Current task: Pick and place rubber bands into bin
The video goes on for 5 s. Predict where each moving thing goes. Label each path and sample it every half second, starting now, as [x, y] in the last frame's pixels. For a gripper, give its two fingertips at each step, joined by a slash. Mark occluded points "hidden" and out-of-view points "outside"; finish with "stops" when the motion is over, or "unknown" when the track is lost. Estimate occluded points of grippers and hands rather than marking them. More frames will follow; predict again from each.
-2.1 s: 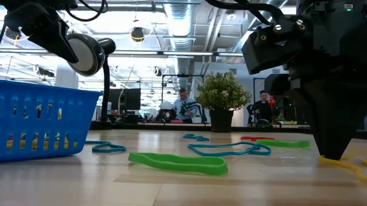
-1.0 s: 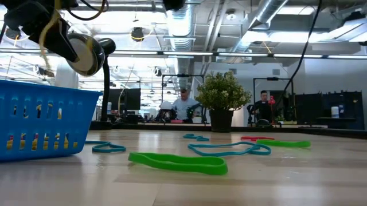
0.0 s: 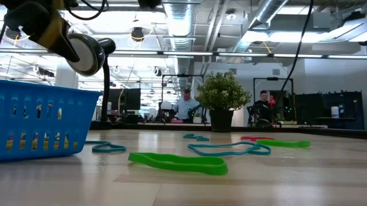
yellow rubber band: [54, 24] [53, 64] [51, 104] [50, 128] stops
robot's left gripper: [79, 60]/[77, 61] [79, 60]/[77, 61] [78, 61]/[76, 61] [73, 64]/[70, 63] [78, 60]/[76, 59] stops
robot's right gripper: outside [62, 33]/[63, 34] [79, 42]/[87, 48] outside/[315, 13] outside outside outside outside outside outside outside

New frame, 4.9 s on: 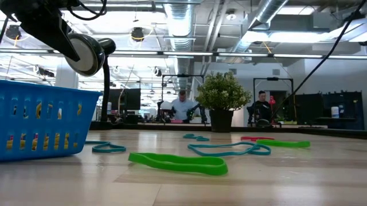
red rubber band: hidden hidden hidden [31, 17] [13, 40] [10, 87] [12, 139] [13, 142] stops
robot's left gripper: [79, 59]/[77, 58] [79, 59]/[77, 58] [84, 55]/[82, 53] [83, 55]/[82, 53] [83, 55]/[82, 53] [83, 55]/[82, 53] [60, 64]/[56, 60] outside outside outside outside
robot's right gripper: outside outside outside outside outside [19, 32]/[26, 36] outside/[30, 17] outside/[19, 7] outside/[16, 5] outside/[15, 5] outside/[22, 10]

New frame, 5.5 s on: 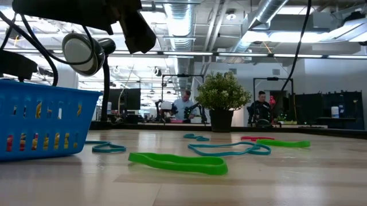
red rubber band: hidden hidden hidden [20, 34] [19, 26] [15, 31] [29, 84] [27, 136] [25, 139] stops
robot's left gripper: outside outside outside outside outside outside outside [25, 39]/[4, 35] [39, 33]/[29, 34] [15, 83]/[3, 82] [19, 117]/[9, 118]
robot's right gripper: outside/[14, 6] outside/[11, 4] outside/[3, 7] [14, 9]/[45, 41] [74, 67]/[98, 87] [76, 71]/[98, 89] [68, 57]/[95, 82] [69, 62]/[96, 85] [70, 62]/[96, 85] [67, 55]/[96, 82] [67, 56]/[96, 82]

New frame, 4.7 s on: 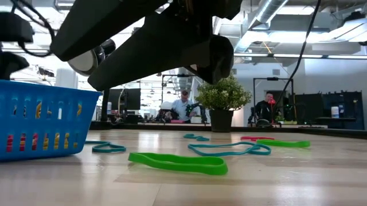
red rubber band: hidden hidden hidden hidden hidden hidden [38, 71] [33, 97] [28, 123] [25, 139] [25, 139]
robot's left gripper: [9, 109]/outside [26, 123]/[17, 125] [26, 134]/[13, 136] [28, 139]/[17, 142] [28, 146]/[25, 147] [35, 109]/[35, 109] [45, 31]/[45, 31] [6, 80]/[6, 80] [1, 121]/outside [31, 66]/[13, 64] [32, 25]/[25, 25]
robot's right gripper: [68, 56]/[96, 82] [66, 53]/[95, 82] [66, 53]/[95, 82] [66, 53]/[95, 82] [66, 53]/[95, 82] [66, 53]/[95, 82] [66, 54]/[95, 82] [66, 54]/[95, 82] [67, 55]/[95, 82] [95, 88]/[108, 105] [231, 66]/[230, 66]

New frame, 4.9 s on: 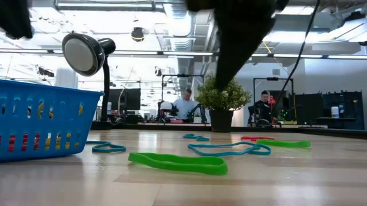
red rubber band: [257, 138] [257, 138] [257, 138] [257, 138] [257, 138] [247, 137] [250, 137] [244, 135] [211, 100] [158, 48] [95, 15]
robot's left gripper: [26, 37]/[18, 37] outside [23, 15]/[19, 14] [26, 24]/[23, 23] [24, 24]/[22, 23] [22, 24]/[19, 23] [21, 23]/[17, 22] [21, 23]/[17, 22] [21, 23]/[17, 22] [22, 22]/[18, 21] [24, 22]/[20, 21]
robot's right gripper: [218, 87]/[218, 88] [245, 35]/[246, 38] [248, 107]/[250, 108] [248, 143]/[250, 141] [239, 121]/[242, 119] [243, 143]/[246, 140] [238, 140]/[241, 139] [233, 137]/[234, 137] [203, 93]/[203, 93] outside outside

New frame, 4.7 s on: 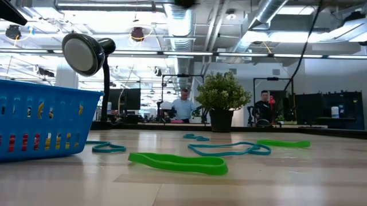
red rubber band: [135, 26] [68, 8] [59, 50] [43, 51] [36, 76] [35, 111] [34, 139] stops
robot's left gripper: [23, 22]/[20, 21] [24, 22]/[21, 21] [24, 22]/[21, 21] [24, 22]/[21, 21] [25, 22]/[21, 21] [24, 22]/[21, 21] outside outside outside outside outside
robot's right gripper: outside outside outside outside outside outside outside/[16, 36] outside/[12, 27] outside/[11, 26] outside/[11, 27] outside/[7, 24]

